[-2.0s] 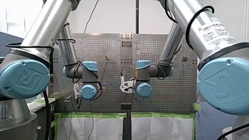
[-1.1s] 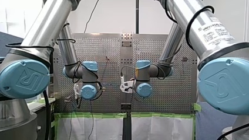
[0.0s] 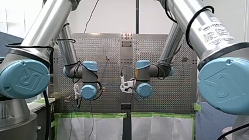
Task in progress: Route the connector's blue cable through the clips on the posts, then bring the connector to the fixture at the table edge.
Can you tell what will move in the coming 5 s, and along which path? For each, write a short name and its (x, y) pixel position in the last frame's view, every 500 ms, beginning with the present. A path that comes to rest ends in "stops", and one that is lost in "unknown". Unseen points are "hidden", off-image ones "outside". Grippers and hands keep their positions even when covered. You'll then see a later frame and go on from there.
robot's right gripper: (133, 82) (133, 82) (134, 82) (133, 82) (133, 82) (133, 82) (134, 82) (134, 82) (134, 82) (134, 88) (134, 88)

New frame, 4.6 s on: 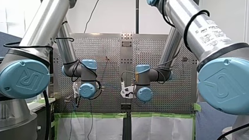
blue cable with connector: (91, 105) (92, 105) (93, 104) (94, 103) (96, 99) (96, 95) (95, 92) (94, 91) (93, 90) stops
robot's left gripper: (97, 85) (97, 85) (97, 85) (102, 85) (100, 76) (101, 63) (99, 63) (97, 61) (99, 60) stops
robot's right gripper: (134, 88) (134, 88) (134, 88) (136, 78) (136, 68) (136, 65) (137, 62) (137, 59) stops

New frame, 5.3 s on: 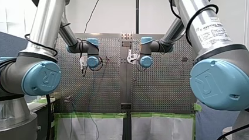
blue cable with connector: (92, 89) (92, 89) (92, 89) (92, 89) (96, 89) (98, 89) (101, 89) (102, 89) stops
robot's left gripper: (99, 60) (99, 59) (99, 59) (97, 61) (99, 63) (100, 62) (101, 63) (101, 60) (102, 59) stops

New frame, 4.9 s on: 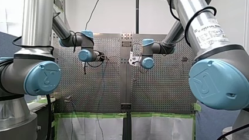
robot's left gripper: (103, 57) (104, 56) (112, 57) (115, 54) (114, 58) (113, 56) stops

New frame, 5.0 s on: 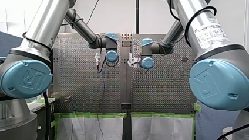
blue cable with connector: (103, 89) (101, 90) (99, 92) (99, 92) (98, 93) (97, 94) (96, 94) (96, 93) (96, 93) stops
robot's left gripper: (112, 57) (115, 61) (116, 67) (118, 70) (120, 77) (121, 77) (122, 80) (123, 81) (124, 83) (124, 82) (125, 80)
robot's right gripper: (139, 62) (140, 64) (142, 68) (144, 71) (146, 73) (146, 81) (147, 82) (148, 81) (149, 81) (152, 81) (155, 80)

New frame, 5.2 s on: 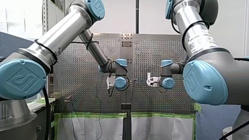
robot's left gripper: (125, 80) (125, 83) (125, 82) (126, 80) (126, 81) (126, 81) (125, 80) (124, 80) (126, 82) (129, 82) (131, 80)

